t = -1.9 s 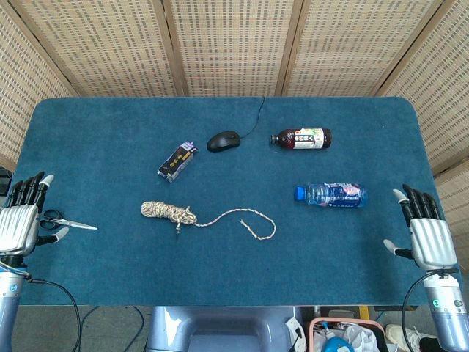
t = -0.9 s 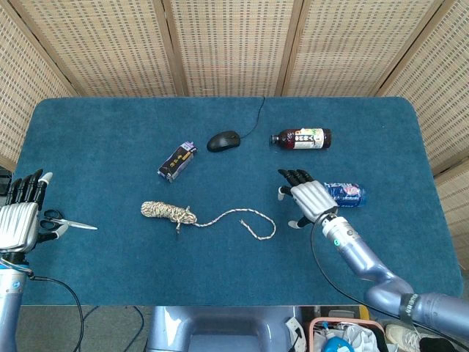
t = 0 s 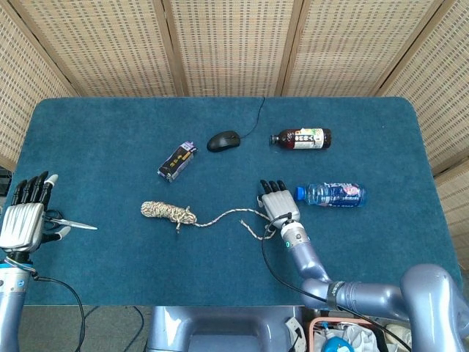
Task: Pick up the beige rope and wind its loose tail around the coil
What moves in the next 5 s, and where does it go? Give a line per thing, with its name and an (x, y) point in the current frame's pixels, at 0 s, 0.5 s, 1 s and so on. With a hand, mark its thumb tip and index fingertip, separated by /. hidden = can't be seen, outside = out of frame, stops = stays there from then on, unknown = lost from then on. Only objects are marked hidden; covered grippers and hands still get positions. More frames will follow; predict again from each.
beige rope coil: (185, 216) (185, 216) (185, 216) (185, 216) (185, 216) (186, 216) (186, 216) (187, 216) (194, 205) (213, 197) (224, 197)
left hand: (70, 227)/(57, 175) (70, 227)/(58, 175) (70, 227)/(58, 175) (70, 227)/(58, 175) (86, 226)/(81, 175) (132, 223)/(152, 179) (147, 223)/(171, 188) (162, 221)/(178, 199) (174, 206)/(187, 187) (196, 197)/(209, 178) (211, 198)/(224, 180)
right hand: (267, 226)/(261, 206) (271, 227)/(268, 211) (275, 228)/(272, 216) (276, 228)/(273, 218) (274, 225)/(271, 217) (278, 223)/(275, 214) (280, 225)/(277, 216) (285, 227)/(283, 219) (283, 235)/(280, 227) (272, 234)/(267, 226) (255, 224)/(250, 216)

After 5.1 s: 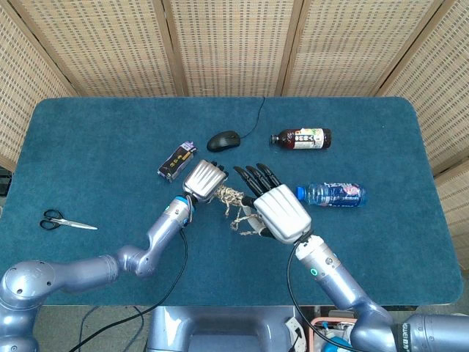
beige rope coil: (226, 197) (228, 203) (231, 205) (231, 207) (227, 210) (225, 207) (224, 194) (229, 180) (235, 171) (237, 167) (239, 168)
left hand: (213, 198)/(226, 180) (217, 203)/(229, 185) (220, 208)/(236, 190) (218, 213)/(233, 196) (212, 216)/(228, 197) (209, 213)/(224, 194) (210, 201)/(220, 180) (215, 188)/(223, 166) (221, 178)/(227, 155) (223, 173)/(228, 151) (226, 175)/(231, 152)
right hand: (251, 221)/(247, 213) (234, 209)/(229, 199) (229, 188)/(225, 179) (237, 162)/(233, 154) (254, 150)/(252, 141) (267, 157)/(266, 149) (276, 166)/(275, 159) (279, 177)/(277, 169) (280, 186)/(279, 179) (276, 202)/(275, 194) (273, 216)/(271, 209)

